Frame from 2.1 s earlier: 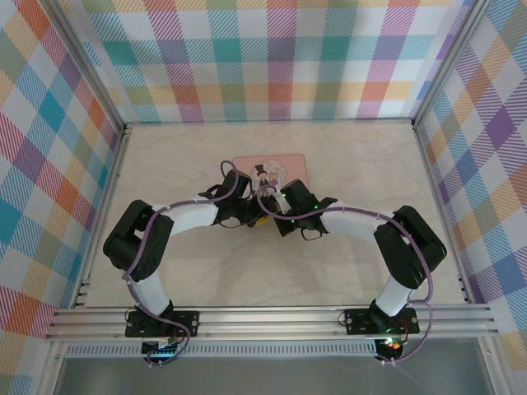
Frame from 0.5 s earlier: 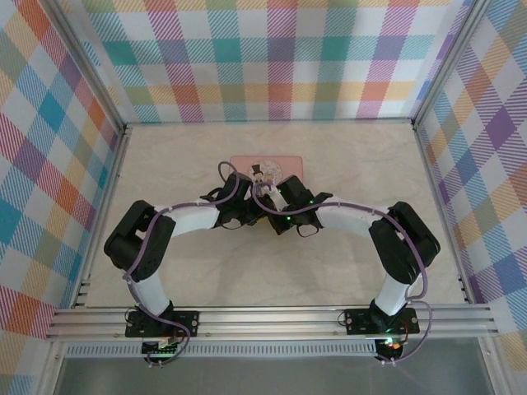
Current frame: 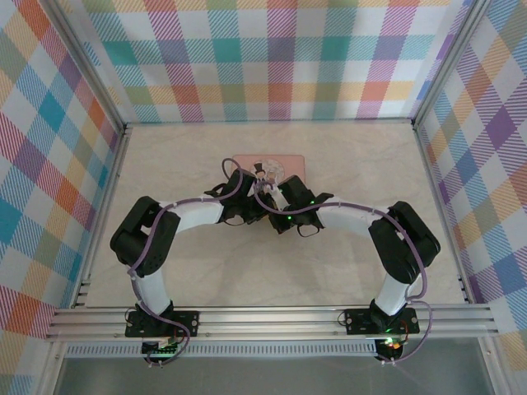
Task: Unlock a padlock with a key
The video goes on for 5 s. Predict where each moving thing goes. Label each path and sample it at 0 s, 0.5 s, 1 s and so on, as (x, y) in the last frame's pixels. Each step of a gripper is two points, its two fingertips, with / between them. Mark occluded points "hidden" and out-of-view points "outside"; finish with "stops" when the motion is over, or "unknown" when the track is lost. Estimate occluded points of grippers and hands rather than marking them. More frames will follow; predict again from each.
robot's left gripper: (272, 211)/(274, 210) (273, 210)/(275, 209) (274, 210)/(275, 209) (274, 210)/(275, 209) (273, 209)/(274, 208) (261, 213)/(272, 207) (230, 200)/(242, 192) (222, 191)/(235, 182) (224, 186)/(237, 178) (223, 185)/(236, 177) (225, 181)/(237, 173)
robot's right gripper: (272, 220)/(273, 219) (275, 221)/(284, 216) (274, 225)/(284, 220) (271, 217)/(279, 213) (273, 217)/(274, 217) (273, 217)/(273, 217) (270, 216)/(271, 216) stops

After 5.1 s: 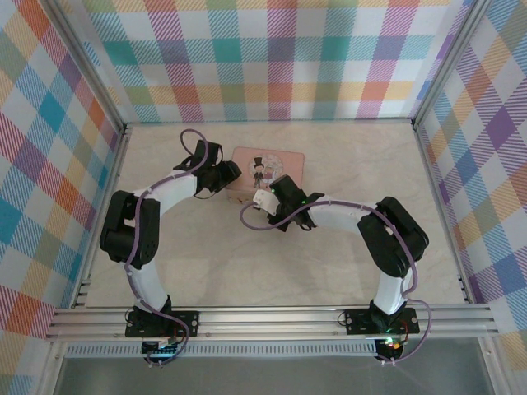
robot's left gripper: (226, 179)/(237, 173) (228, 177)/(237, 172) (229, 176)/(237, 171) (229, 176)/(237, 171) (229, 174)/(237, 170) (229, 175)/(237, 169) (218, 181)/(230, 173) (210, 192)/(224, 184) (210, 208)/(224, 199) (210, 212)/(225, 204) (204, 213)/(227, 200)
robot's right gripper: (270, 213)/(270, 212) (271, 211)/(271, 211) (271, 209)/(272, 208) (270, 207)/(270, 207) (267, 205)/(267, 205) (260, 196)/(260, 195) (259, 192)/(259, 191) (264, 214)/(264, 213) (266, 244)/(266, 244) (268, 259)/(268, 257) (265, 245)/(278, 219)

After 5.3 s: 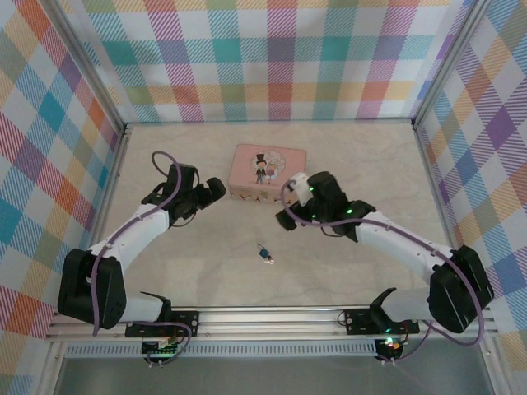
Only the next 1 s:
robot's left gripper: (196, 202)/(220, 190) (153, 189)/(183, 180) (151, 203)/(179, 196)
robot's right gripper: (281, 212)/(303, 194) (348, 175)/(379, 179) (357, 195)/(386, 199)

